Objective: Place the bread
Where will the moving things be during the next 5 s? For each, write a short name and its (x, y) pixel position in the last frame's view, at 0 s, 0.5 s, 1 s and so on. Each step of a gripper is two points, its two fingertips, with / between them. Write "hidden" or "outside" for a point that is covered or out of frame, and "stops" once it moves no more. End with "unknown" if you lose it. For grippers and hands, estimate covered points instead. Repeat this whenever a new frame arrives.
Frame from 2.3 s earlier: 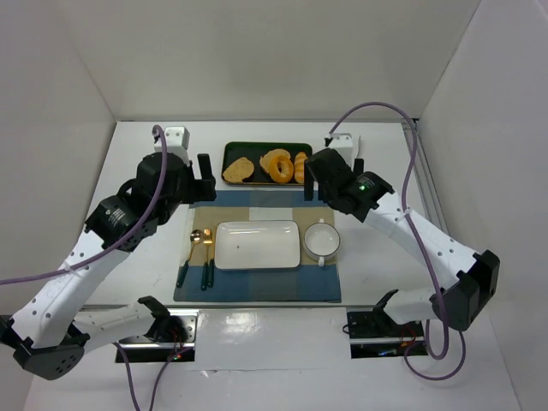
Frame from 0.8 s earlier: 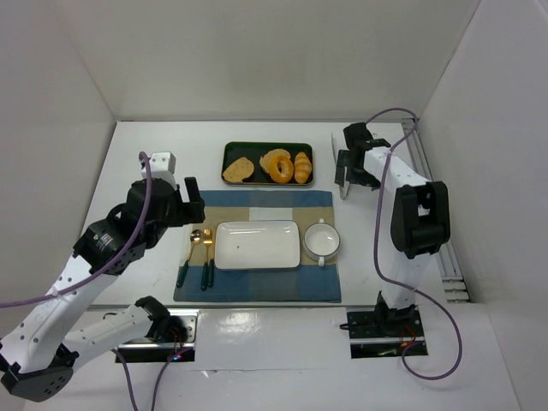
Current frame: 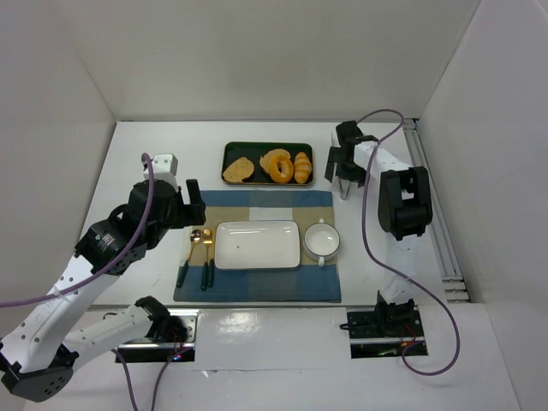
metal tongs: (345, 166) (345, 166) (345, 166) (342, 165) (340, 164) (331, 145) (329, 152) (325, 164) (320, 174) (317, 175) (315, 171)
robot's left gripper: (172, 205)/(204, 204) (172, 206)/(204, 205) (172, 209)/(203, 208) (170, 212)/(202, 211) (170, 212)/(202, 211) (173, 215)/(204, 214) (178, 213)/(209, 212) (180, 215)/(210, 214) stops
robot's right gripper: (333, 181)/(358, 186) (332, 179)/(355, 184) (333, 176)/(356, 181) (334, 172)/(351, 176) (334, 171)/(344, 174) (327, 155)/(338, 157) (322, 146)/(335, 147) (322, 176)/(335, 175) (320, 180)/(331, 179) (316, 183)/(326, 182) (315, 180)/(325, 178)

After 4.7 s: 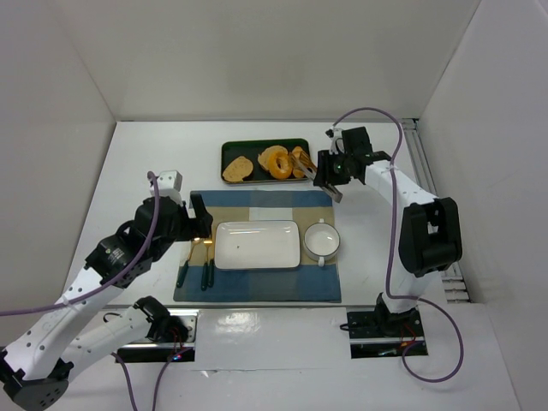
orange bagel: (281, 166) (281, 166) (281, 166) (281, 166) (279, 164) (280, 161) (274, 151) (266, 195) (263, 223) (261, 233) (261, 234)
metal tongs: (316, 176) (315, 168) (314, 164) (311, 169) (310, 172) (309, 169) (310, 167) (302, 204) (297, 224) (295, 233) (295, 234)
robot's right gripper: (315, 183)/(325, 182) (315, 176)/(326, 175) (314, 169)/(324, 168) (308, 176)/(320, 175) (310, 177)/(315, 176) (311, 175)/(314, 175) (310, 172)/(314, 171) (304, 209)/(308, 207) (301, 230)/(305, 228) (298, 239)/(302, 237) (298, 240)/(301, 238)

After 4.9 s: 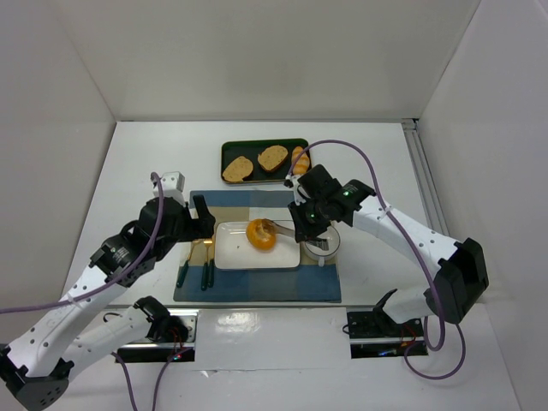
metal tongs: (295, 234) (296, 232) (292, 222) (300, 202) (331, 177) (371, 148) (371, 152) (363, 164) (352, 181) (352, 190) (355, 190)
robot's right gripper: (298, 240)/(301, 238) (295, 241)/(304, 236) (294, 234)/(305, 228) (296, 214)/(310, 209) (327, 174)/(342, 174) (364, 153)/(377, 156) (366, 156)/(378, 159) (358, 168)/(369, 171) (347, 188)/(358, 191) (347, 198)/(359, 200) (346, 199)/(365, 203)

